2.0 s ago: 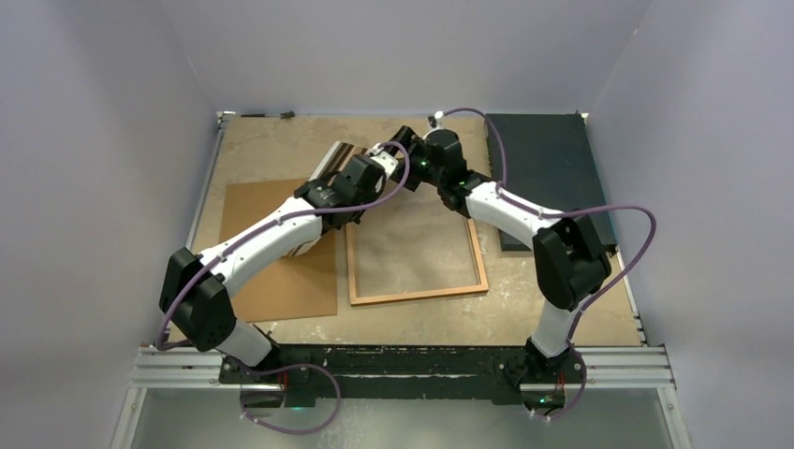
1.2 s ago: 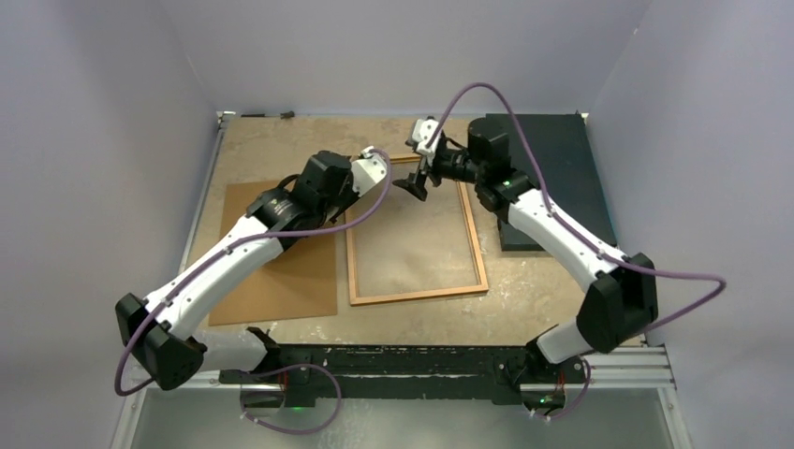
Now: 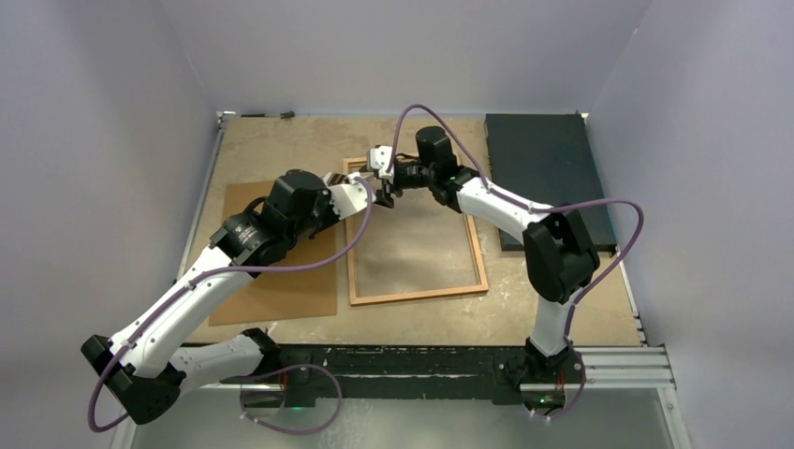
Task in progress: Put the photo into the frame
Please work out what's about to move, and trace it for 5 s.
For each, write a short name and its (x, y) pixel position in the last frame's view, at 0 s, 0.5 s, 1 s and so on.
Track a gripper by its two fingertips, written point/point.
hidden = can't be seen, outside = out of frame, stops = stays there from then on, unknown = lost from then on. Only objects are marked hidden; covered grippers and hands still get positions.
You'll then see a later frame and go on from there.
white-backed photo sheet: (330, 196) (328, 193) (315, 196) (347, 209) (383, 220) (396, 218) (405, 218) (405, 223) (404, 224) (408, 224) (411, 226)
robot's left gripper: (323, 202)/(324, 203) (315, 193)/(324, 207) (185, 99)/(247, 108) (175, 81)/(242, 86) (242, 123)/(286, 143) (252, 147)/(292, 165) (253, 155)/(293, 173) (254, 160)/(293, 177) stops
robot's right gripper: (359, 199)/(358, 173) (354, 184)/(354, 184) (329, 184)/(329, 184) (371, 166)/(371, 166) (425, 197)/(425, 197) (443, 204)/(443, 204) (451, 203)/(451, 203) (448, 212)/(448, 212) (443, 217)/(443, 217) (436, 211)/(456, 214) (443, 208)/(475, 211)

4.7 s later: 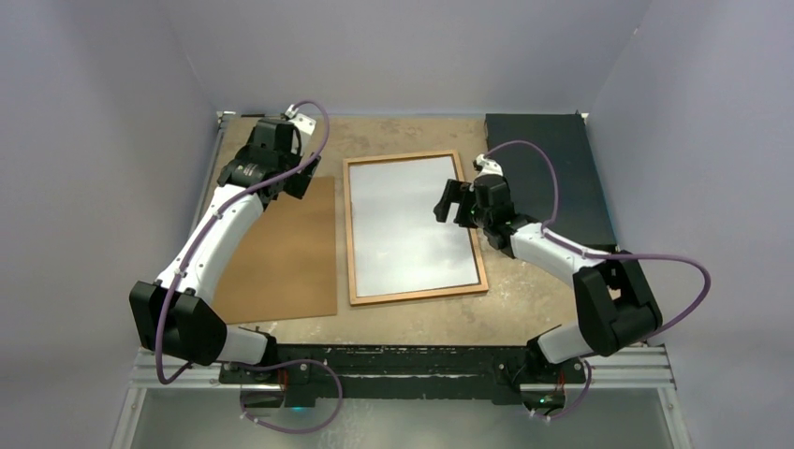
brown backing board: (277, 249) (277, 249) (277, 249) (277, 249) (274, 249) (270, 251) (268, 251) (276, 243) (286, 234) (298, 234) (310, 233)
robot's left gripper: (255, 165)/(294, 182) (233, 172)/(271, 183) (172, 218)/(196, 221) (189, 250)/(201, 252) (193, 249)/(200, 250) (202, 241)/(205, 242) (215, 234)/(217, 234) (221, 230)/(222, 231) (231, 226)/(232, 227) (243, 223)/(244, 223) (261, 218)/(262, 218)
robot's right gripper: (436, 209)/(467, 213) (423, 201)/(456, 201) (328, 200)/(358, 193) (298, 245)/(330, 235) (307, 250)/(340, 242) (296, 252)/(328, 246) (295, 245)/(327, 244) (299, 232)/(331, 235) (304, 214)/(334, 221) (318, 217)/(346, 227) (339, 217)/(366, 229)

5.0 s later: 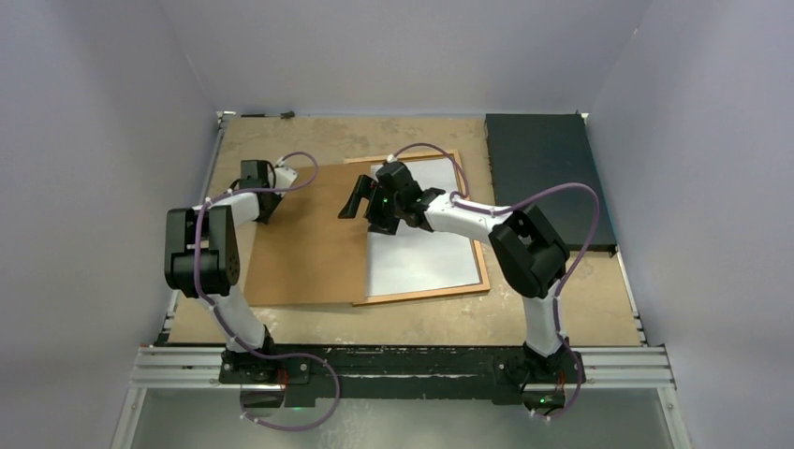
brown backing board: (311, 233) (318, 236) (319, 237) (319, 237) (319, 237) (318, 236) (317, 235) (314, 232) (313, 215) (333, 123) (384, 129)
robot's left gripper: (262, 217)/(263, 218) (266, 218)/(267, 218) (267, 219)/(268, 220) (267, 219)/(268, 220) (266, 219)/(267, 220) (266, 219)/(267, 220) (267, 219)/(268, 220) (267, 219)/(268, 220) (266, 217)/(277, 222) (222, 131)/(257, 139) (234, 110)/(266, 149)
robot's right gripper: (340, 216)/(367, 228) (353, 221)/(379, 234) (353, 218)/(376, 229) (353, 218)/(377, 228) (357, 222)/(381, 231) (354, 219)/(376, 227) (354, 222)/(372, 230) (349, 218)/(357, 224) (344, 211)/(344, 212) (363, 127)/(363, 127) (403, 121)/(403, 121)

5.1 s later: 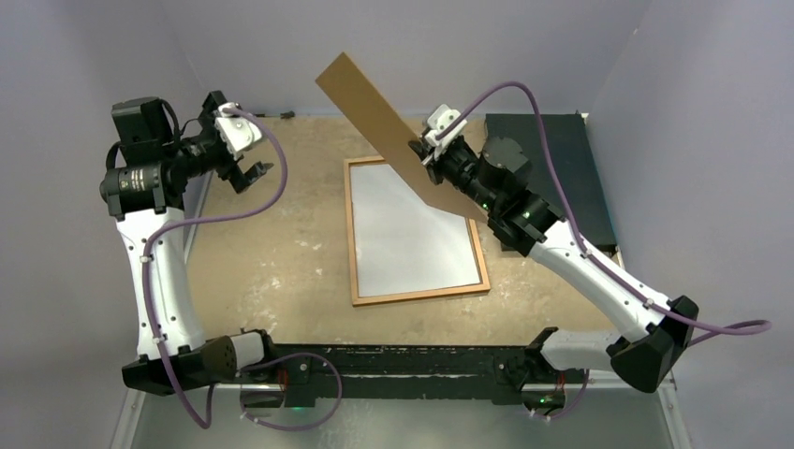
brown backing board: (401, 140) (356, 170) (356, 180) (346, 159) (329, 114) (323, 100) (321, 95) (325, 95) (345, 107) (372, 144) (399, 182)
robot's left gripper: (248, 117)/(274, 162) (275, 137)/(286, 183) (295, 166)/(298, 187) (293, 182)/(293, 184) (273, 130)/(274, 132) (264, 115)/(265, 116) (266, 121)/(267, 122) (268, 128)/(269, 129) (271, 131)/(286, 165) (277, 160)/(301, 194) (284, 177)/(307, 200)
robot's right gripper: (409, 139)/(409, 139) (399, 178)/(399, 178) (401, 189)/(401, 189) (389, 187)/(393, 169) (376, 151)/(408, 113) (379, 134)/(399, 142) (375, 125)/(383, 136) (369, 119)/(370, 122) (387, 121)/(387, 121) (447, 148)/(447, 148) (448, 181)/(448, 181)

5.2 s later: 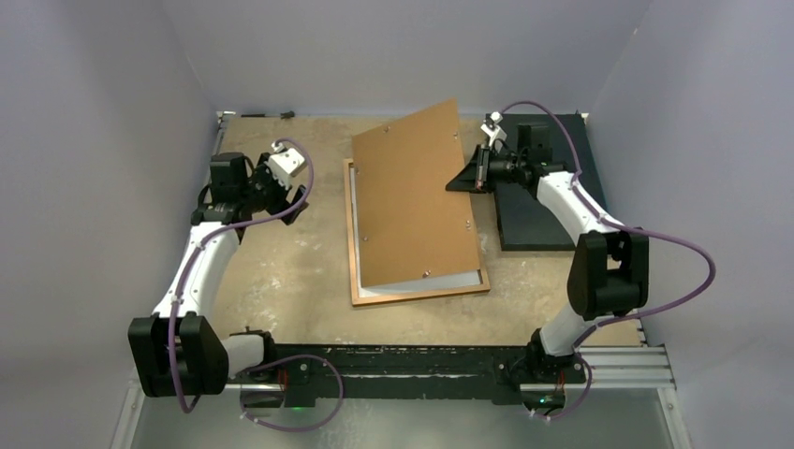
brown backing board: (412, 200) (411, 201) (411, 204) (411, 208) (412, 211) (410, 209) (409, 208) (409, 208) (409, 210) (408, 214) (407, 219)
robot's left gripper: (286, 183)/(307, 203) (289, 188)/(307, 204) (290, 192)/(306, 206) (291, 194)/(306, 207) (294, 193)/(307, 204) (300, 196)/(312, 207) (312, 205)/(323, 216) (315, 209)/(325, 219) (321, 210)/(330, 220) (328, 217)/(336, 226) (329, 216)/(337, 225)
robot's right gripper: (447, 187)/(447, 187) (446, 188)/(446, 188) (445, 194)/(445, 194) (446, 195)/(446, 195) (445, 195)/(445, 196) (444, 195)/(444, 195) (442, 191)/(442, 191) (442, 192)/(442, 192) (441, 194)/(442, 194) (441, 200)/(441, 200) (442, 208)/(442, 208)

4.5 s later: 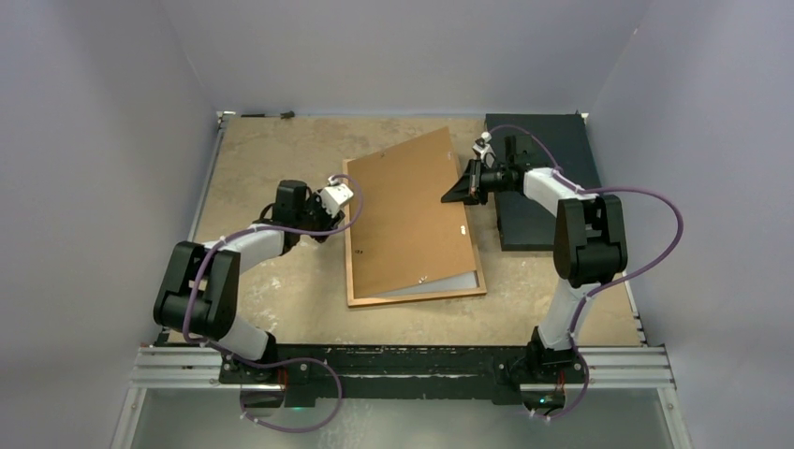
brown backing board: (408, 215) (407, 220) (408, 223) (408, 226) stops
robot's right gripper: (441, 200)/(441, 200) (441, 208)/(442, 208) (441, 209)/(441, 209) (438, 211)/(449, 219) (432, 214)/(458, 221) (435, 213)/(465, 217) (433, 198)/(453, 199) (460, 270)/(464, 271) (464, 286)/(466, 286) (425, 246)/(454, 249) (391, 222)/(413, 223)

